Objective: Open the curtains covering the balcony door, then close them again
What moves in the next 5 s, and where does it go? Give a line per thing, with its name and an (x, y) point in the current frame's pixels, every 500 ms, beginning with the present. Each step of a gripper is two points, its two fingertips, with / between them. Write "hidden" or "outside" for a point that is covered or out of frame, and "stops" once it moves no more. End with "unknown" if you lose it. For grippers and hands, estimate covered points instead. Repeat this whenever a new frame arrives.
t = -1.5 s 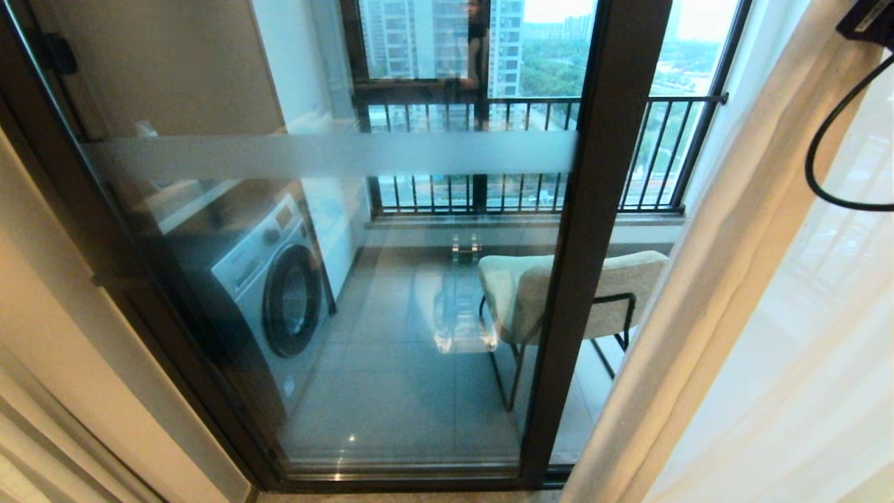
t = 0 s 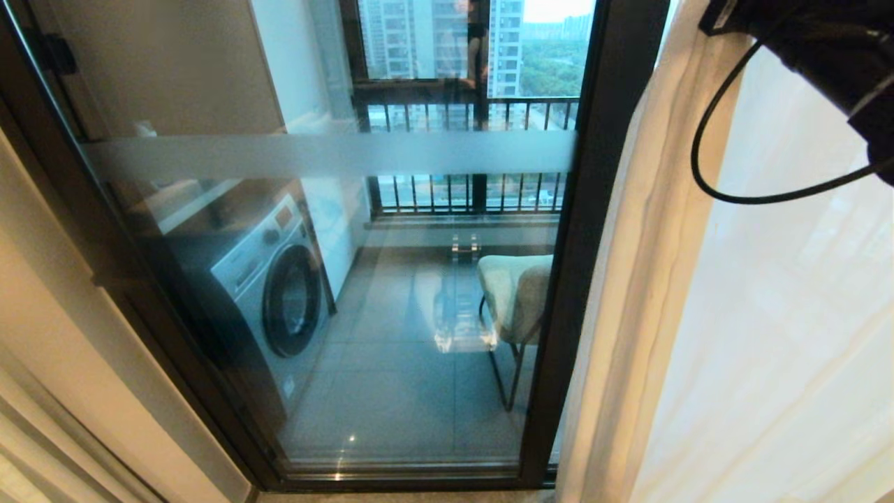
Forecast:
white sheer curtain panel: (746, 272) (722, 268) (698, 263) (689, 261) (691, 261) (691, 261) (691, 261) (701, 264) (716, 268) (732, 272) (742, 272)
robot's right gripper: outside outside outside outside outside outside (546, 7)/(554, 5) (530, 4)/outside outside (622, 9)/outside outside

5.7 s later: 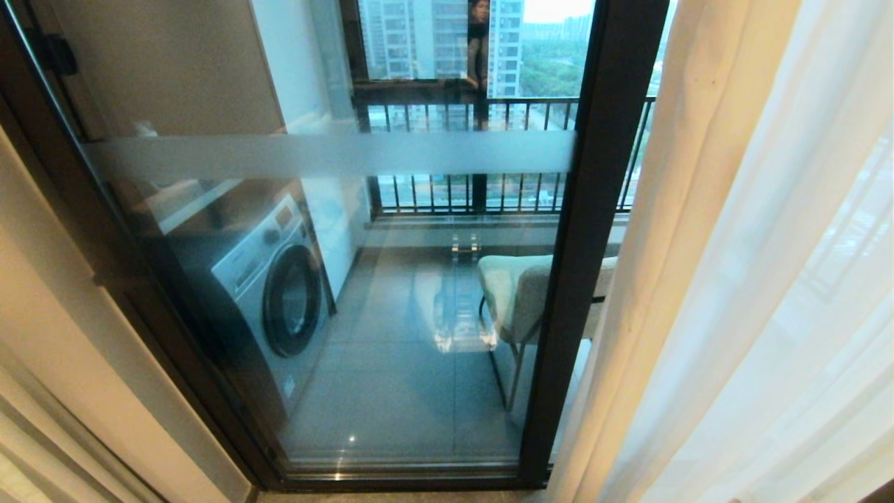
white sheer curtain panel: (754, 272) (749, 271) (743, 271) (741, 271) (740, 271) (739, 271) (744, 271) (752, 276) (777, 297) (799, 326) (813, 359)
cream sheer curtain panel: (50, 449) (50, 449) (50, 449) (50, 449) (50, 449) (50, 449) (51, 448) (55, 442) (64, 425) (75, 404) (84, 379)

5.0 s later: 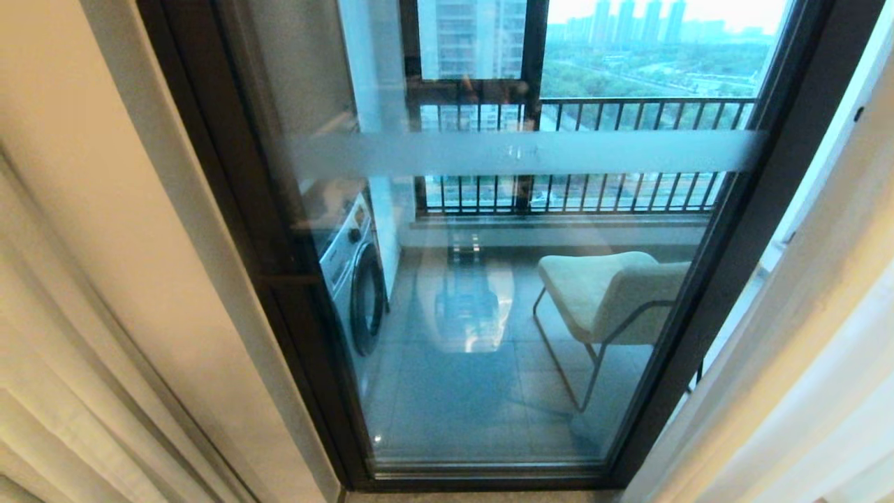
white sheer curtain panel: (813, 359) (821, 385) (824, 393) stops
cream sheer curtain panel: (84, 379) (93, 352) (97, 341) stops

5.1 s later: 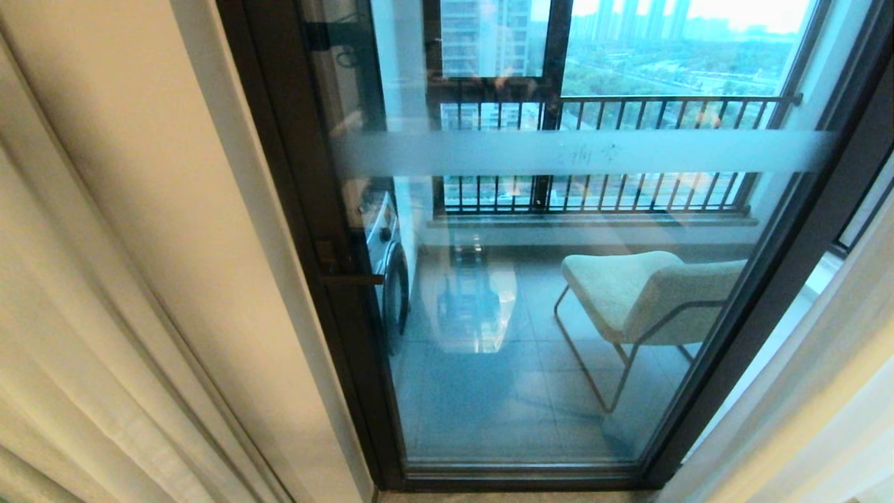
cream sheer curtain panel: (98, 340) (98, 340) (98, 340) (98, 338) (101, 331) (109, 317) (127, 296) (137, 291) (146, 286) stops
robot's left gripper: outside outside outside outside outside (20, 63)/(24, 62) (79, 34)/(83, 33) (132, 28)/(135, 27) (143, 35)/(146, 34) (133, 32)/(136, 31) (131, 30)/(135, 30)

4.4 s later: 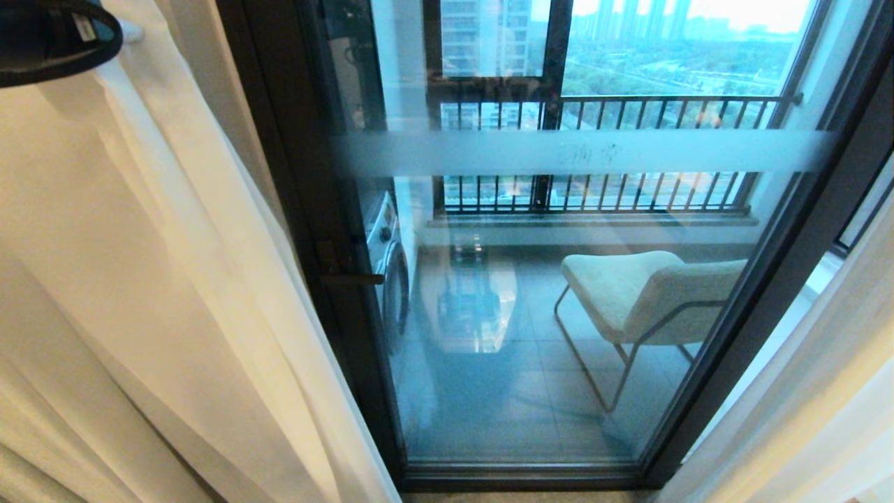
white sheer curtain panel: (824, 394) (824, 394) (820, 383) (809, 356) (793, 323) (773, 293) (746, 276) (714, 265) (682, 254) (646, 248) (610, 240)

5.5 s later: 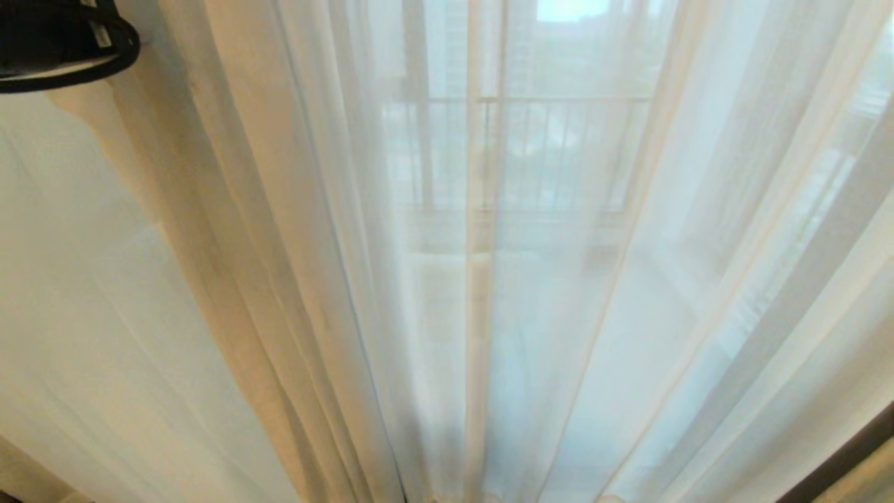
cream sheer curtain panel: (154, 282) (155, 282) (154, 282) (154, 284) (148, 287) (149, 286) (162, 279) (182, 270) (201, 261) (231, 257) (263, 255)
robot's left gripper: (143, 33)/(147, 32) (142, 30)/(145, 30) (139, 20)/(142, 20) outside outside outside outside outside outside outside outside

